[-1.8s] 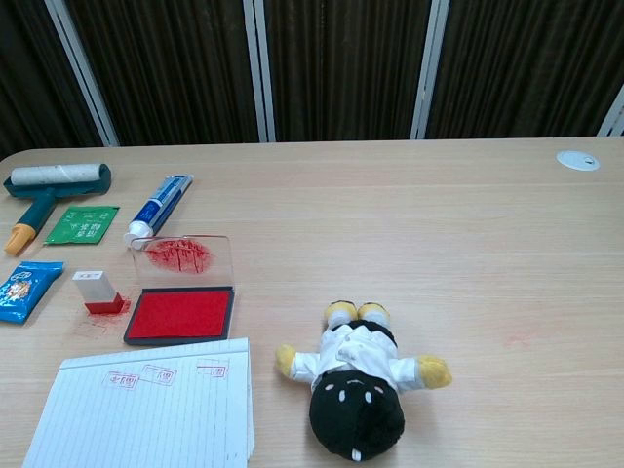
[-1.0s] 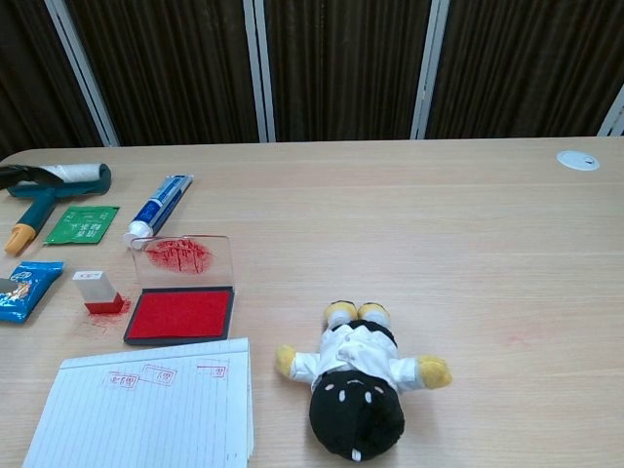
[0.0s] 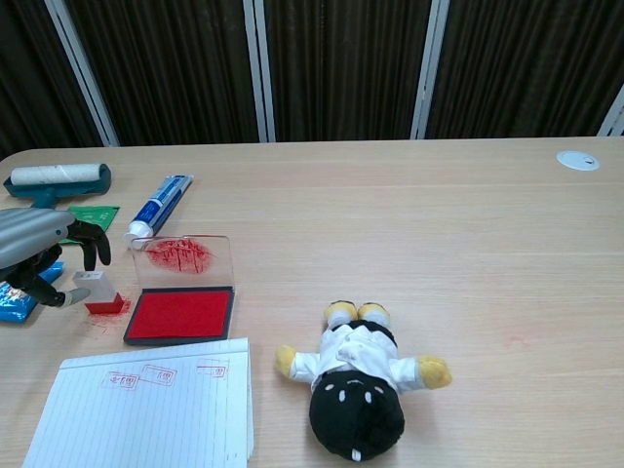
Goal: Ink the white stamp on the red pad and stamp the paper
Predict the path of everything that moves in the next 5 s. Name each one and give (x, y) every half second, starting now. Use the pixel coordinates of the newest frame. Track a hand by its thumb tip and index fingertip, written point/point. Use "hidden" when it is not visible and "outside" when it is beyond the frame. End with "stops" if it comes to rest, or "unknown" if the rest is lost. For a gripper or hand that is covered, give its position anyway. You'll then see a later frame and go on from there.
white stamp with red base: (98, 292) (98, 292) (99, 292) (106, 271) (159, 283) (172, 299) (172, 305) (170, 307) (185, 314) (197, 339) (200, 370)
grey and black robot hand: (89, 292)/(106, 263) (91, 286)/(101, 269) (95, 283)/(100, 270) (100, 260)/(106, 249) (154, 274)/(161, 261) (168, 291)/(175, 278) (173, 299)/(180, 285) (170, 301)/(176, 287) (183, 307)/(191, 292) (194, 333)/(203, 316) (198, 365)/(207, 347)

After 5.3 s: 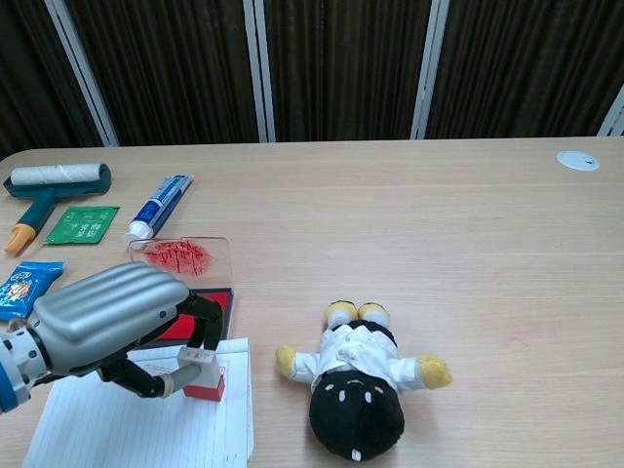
white stamp with red base: (202, 373) (206, 384) (205, 384) (204, 385) (201, 381) (188, 353) (156, 353) (145, 379) (146, 382) (149, 388) (151, 390)
grey and black robot hand: (199, 369)/(210, 351) (204, 382)/(214, 364) (204, 383)/(214, 364) (204, 386)/(213, 367) (201, 383)/(211, 363) (186, 354)/(194, 333) (152, 353)/(161, 332) (142, 379)/(151, 359) (145, 383)/(153, 362) (148, 389)/(157, 368) (150, 392)/(160, 371)

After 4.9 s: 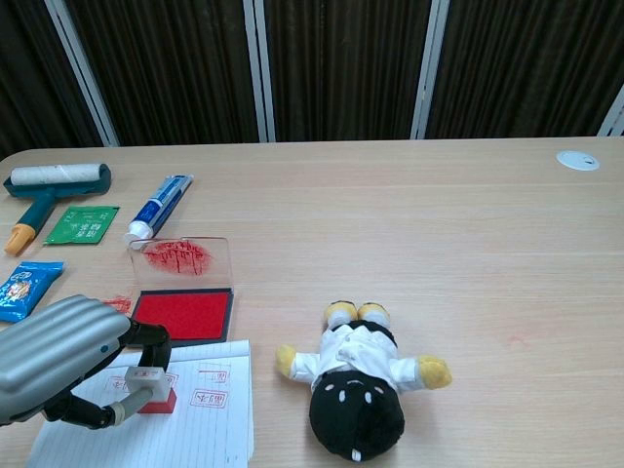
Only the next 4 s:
white stamp with red base: (151, 390) (152, 390) (151, 390) (136, 361) (103, 303) (80, 295) (83, 302) stops
grey and black robot hand: (150, 392)/(160, 371) (152, 393)/(162, 371) (152, 394)/(162, 371) (136, 362)/(144, 340) (102, 302)/(108, 282) (81, 292)/(83, 274) (83, 300)/(87, 283) (83, 317)/(94, 287) (80, 332)/(97, 279)

